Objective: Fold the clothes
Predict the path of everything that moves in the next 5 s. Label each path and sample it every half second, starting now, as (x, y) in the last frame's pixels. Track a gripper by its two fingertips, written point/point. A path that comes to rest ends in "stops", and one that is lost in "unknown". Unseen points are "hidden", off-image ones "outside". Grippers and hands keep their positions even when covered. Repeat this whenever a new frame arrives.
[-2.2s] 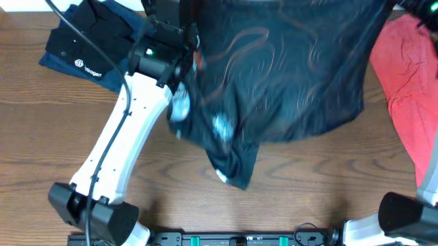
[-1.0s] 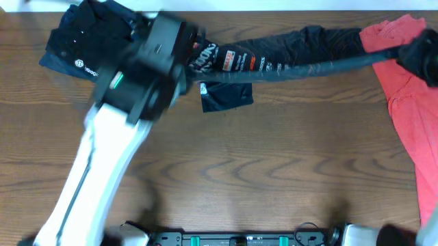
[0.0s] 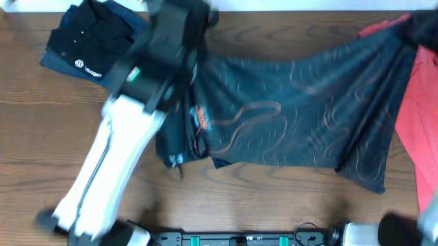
black printed jersey: (291, 106) (277, 48) (250, 20) (256, 51) (261, 81) (265, 102) (267, 117) (268, 124) (268, 128) stops
robot's left gripper: (179, 4)/(180, 4) outside (98, 0)/outside (166, 94)/(167, 94) (169, 114)/(170, 114) (205, 161)/(206, 161) (189, 181)/(200, 183) (186, 169)/(217, 172) (186, 115)/(196, 114) (184, 111)/(199, 110) (191, 108)/(206, 108)
robot's right gripper: (417, 10)/(417, 10) outside outside (398, 74)/(398, 74) (387, 97)/(387, 97) (420, 116)/(420, 116) (413, 140)/(417, 143) (396, 124)/(432, 152) (387, 124)/(418, 146) (376, 129)/(405, 149) (372, 129)/(399, 149)

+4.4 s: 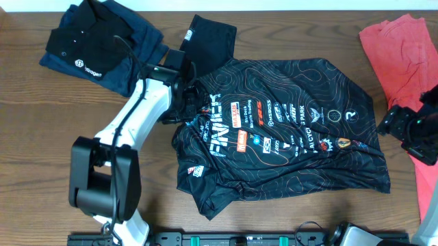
robot's left gripper: (182, 114)/(195, 113) (190, 107)/(206, 106) (192, 109)/(198, 109) (171, 115)/(177, 115) (151, 110)/(163, 109) (168, 139)/(185, 136) (174, 147)/(188, 144) (177, 149)/(182, 148) (149, 157)/(153, 156) (142, 151)/(158, 146) (181, 152)/(201, 152)
robot's right gripper: (378, 128)/(407, 148) (372, 129)/(399, 149) (372, 129)/(398, 148) (368, 134)/(391, 150) (356, 139)/(377, 155) (348, 136)/(368, 151) (344, 135)/(365, 150) (344, 136)/(365, 150) (345, 135)/(365, 149) (346, 135)/(367, 150) (348, 131)/(367, 144)

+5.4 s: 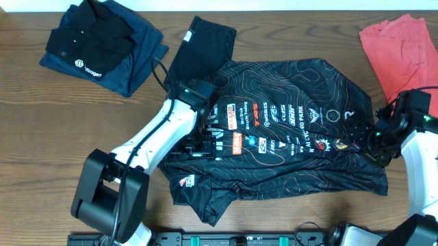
robot's left gripper: (187, 157)/(214, 158) (198, 179)/(221, 177) (199, 184)/(221, 179) (200, 186)/(219, 179) (200, 188)/(214, 183) (195, 192)/(197, 191) (189, 192)/(191, 191) stops
robot's right gripper: (342, 140)/(361, 154) (343, 138)/(361, 153) (343, 137)/(362, 152) (343, 138)/(361, 152) (343, 138)/(361, 152) (343, 138)/(361, 153) (354, 149)/(371, 165) (382, 177)/(392, 198) (388, 175)/(396, 196) (391, 154)/(396, 171) (371, 152)/(378, 168)

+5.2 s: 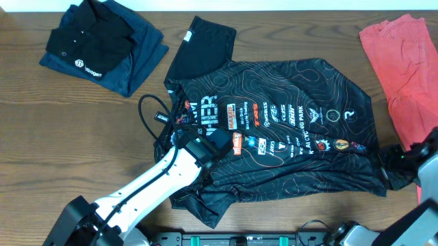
robot's left gripper: (191, 190)/(192, 189) (191, 190)/(193, 189) (191, 189)/(193, 189) (191, 189)/(193, 188) (191, 190)/(191, 190) (180, 197)/(181, 196) (185, 173)/(186, 172) (163, 191)/(164, 191) (159, 193)/(159, 192) (154, 189)/(155, 189) (159, 162)/(159, 162)
robot's right gripper: (371, 157)/(379, 174) (379, 177)/(388, 200) (377, 183)/(385, 204) (374, 184)/(381, 204) (378, 193)/(378, 193) (385, 193)/(385, 193) (394, 183)/(394, 183) (394, 187)/(394, 187) (394, 191)/(394, 191) (407, 188)/(407, 188) (412, 183)/(412, 183)

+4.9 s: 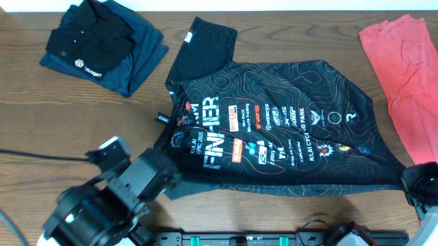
black printed jersey: (266, 126) (267, 119) (267, 113) stops
robot's left gripper: (154, 170)/(155, 169) (165, 140)/(166, 140) (163, 123)/(164, 122) (171, 113)/(172, 113) (166, 107)/(169, 105) (166, 110)/(177, 103) (171, 129)/(193, 119) (192, 145)/(213, 137) (191, 146)/(212, 138) (188, 149)/(207, 140) (188, 148)/(207, 139)
robot's right gripper: (410, 184)/(410, 184) (415, 175)/(415, 175) (412, 158)/(412, 158) (394, 140)/(394, 140) (390, 139)/(390, 139) (371, 114)/(385, 139) (363, 117)/(381, 141) (348, 122)/(369, 147) stops

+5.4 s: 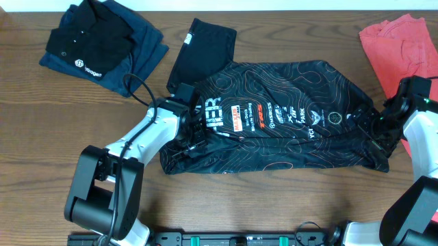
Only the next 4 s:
robot's left gripper: (190, 149)/(207, 142) (195, 146)/(205, 142) (200, 144)/(200, 144) (205, 135)/(205, 135) (212, 114)/(213, 113) (218, 99)/(219, 99) (224, 99)/(230, 97) (200, 105)/(225, 95) (202, 116)/(223, 105)

